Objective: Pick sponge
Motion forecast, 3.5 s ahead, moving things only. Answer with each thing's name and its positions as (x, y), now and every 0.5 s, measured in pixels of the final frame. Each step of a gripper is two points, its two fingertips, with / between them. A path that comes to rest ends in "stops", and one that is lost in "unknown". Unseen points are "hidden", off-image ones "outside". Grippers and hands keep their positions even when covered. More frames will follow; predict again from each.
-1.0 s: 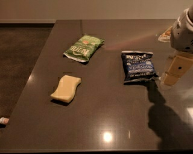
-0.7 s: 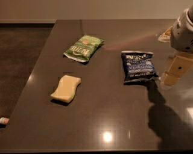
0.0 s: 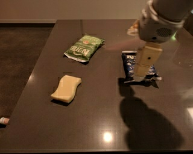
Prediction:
yellow sponge: (66, 89) (66, 89) (66, 89) (66, 89) (66, 88) (66, 83) (63, 72) (61, 64)
robot gripper: (138, 80)/(128, 33) (101, 83)/(88, 40) (81, 94)/(68, 56) (72, 101)/(60, 70) (71, 101)/(62, 78) (70, 95)/(62, 79) (66, 83)/(59, 68) (63, 73)/(56, 59)

